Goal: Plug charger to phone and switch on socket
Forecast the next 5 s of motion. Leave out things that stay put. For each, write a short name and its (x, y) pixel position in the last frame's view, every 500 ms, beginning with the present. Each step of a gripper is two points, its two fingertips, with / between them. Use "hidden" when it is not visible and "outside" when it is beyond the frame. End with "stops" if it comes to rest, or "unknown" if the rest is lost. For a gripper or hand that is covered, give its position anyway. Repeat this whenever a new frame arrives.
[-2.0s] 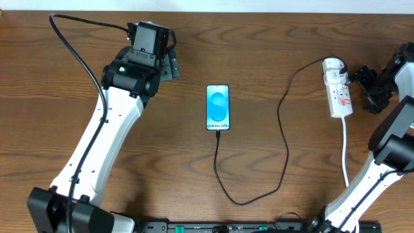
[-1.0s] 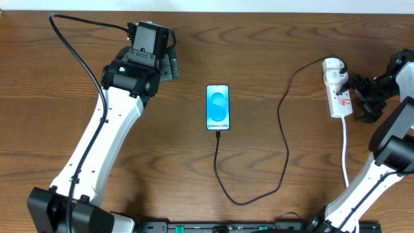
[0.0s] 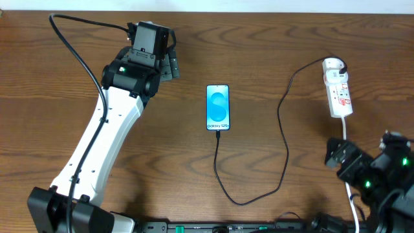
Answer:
robot's left gripper: (132, 65)/(166, 60) (132, 65)/(166, 60) (132, 65)/(166, 60) (132, 65)/(166, 60) (132, 65)/(166, 60) (132, 65)/(166, 60) (132, 65)/(166, 60) (132, 65)/(166, 60) (132, 65)/(166, 60) (129, 84)/(162, 81) (124, 113)/(155, 114)
robot's right gripper: (330, 139)/(360, 158) (320, 168)/(350, 189) (307, 163)/(346, 161) (297, 146)/(334, 139) (296, 131)/(331, 128) stops

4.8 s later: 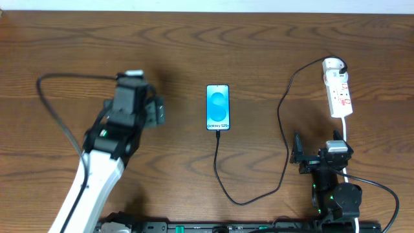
robot's left gripper: (122, 104)/(155, 103) (127, 126)/(158, 129) (124, 130)/(156, 134) (121, 130)/(154, 134) (114, 132)/(147, 133) (111, 133)/(144, 132) (108, 134)/(140, 132) stops

